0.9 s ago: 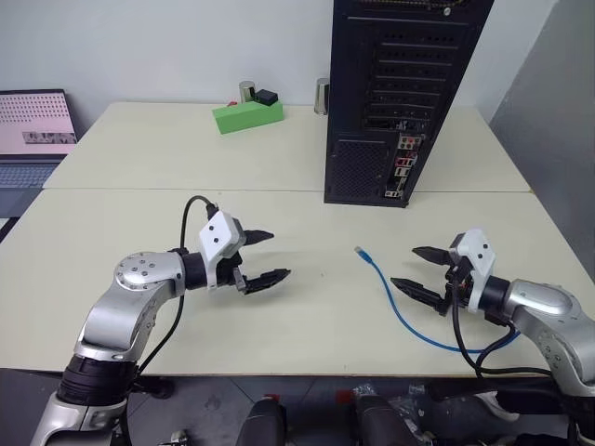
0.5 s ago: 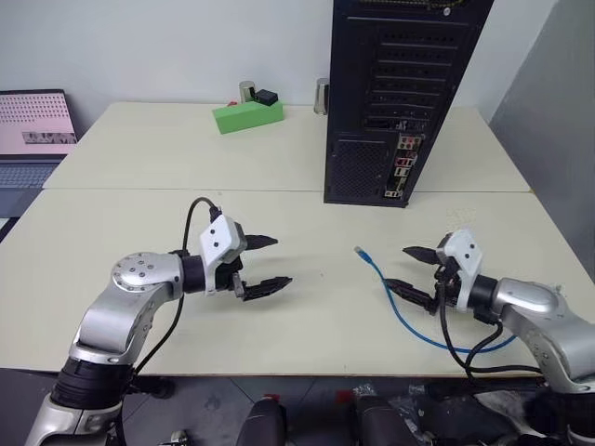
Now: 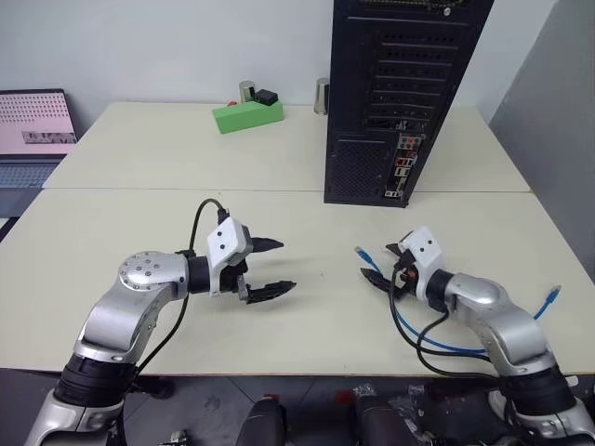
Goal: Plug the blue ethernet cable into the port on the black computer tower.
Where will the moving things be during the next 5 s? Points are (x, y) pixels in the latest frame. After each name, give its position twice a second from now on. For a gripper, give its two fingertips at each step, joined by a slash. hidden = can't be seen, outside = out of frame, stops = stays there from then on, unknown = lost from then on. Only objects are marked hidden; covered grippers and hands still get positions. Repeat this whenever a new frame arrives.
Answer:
blue ethernet cable: (454, 348) (454, 348) (455, 349) (439, 345) (434, 346) (430, 348) (429, 351) (429, 354) (429, 341) stops
left gripper: (284, 244)/(297, 283) (287, 239)/(299, 278) (292, 242)/(300, 283) (306, 255)/(305, 296) (307, 266)/(306, 296) (308, 278)/(306, 296) (311, 285)/(311, 295) (322, 282)/(318, 294) (322, 265)/(316, 277) stops
right gripper: (385, 246)/(360, 269) (377, 248)/(358, 265) (369, 256)/(365, 262) (329, 274)/(327, 282) (329, 274)/(327, 288) (329, 274)/(327, 294) (338, 266)/(333, 296) (334, 268)/(324, 295) (325, 268)/(312, 290) (324, 268)/(315, 283) (322, 269)/(318, 277)

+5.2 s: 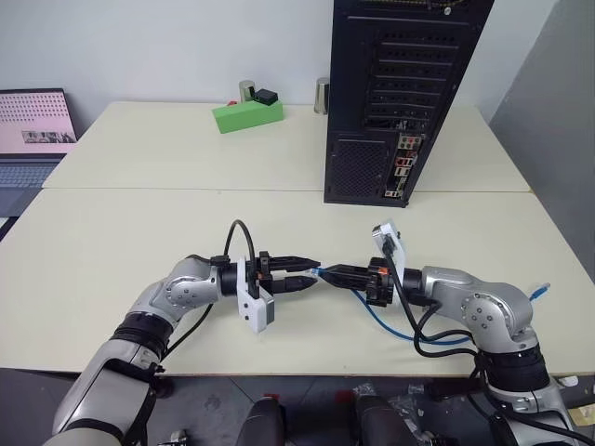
blue ethernet cable: (430, 342) (449, 343) (474, 313) (469, 303) (466, 299) (465, 296) (465, 296) (464, 294) (463, 293) (459, 291) (449, 286)
left gripper: (321, 264)/(318, 280) (308, 230)/(319, 269) (337, 183)/(365, 206) (339, 181)/(368, 205) (334, 183)/(364, 207) stops
right gripper: (322, 269)/(319, 274) (363, 245)/(360, 250) (413, 188)/(407, 191) (410, 174)/(404, 177) (409, 168)/(404, 172) (409, 167)/(403, 171) (410, 167)/(404, 171) (409, 166)/(404, 170) (409, 165)/(403, 169) (408, 163)/(402, 167) (402, 159)/(396, 162)

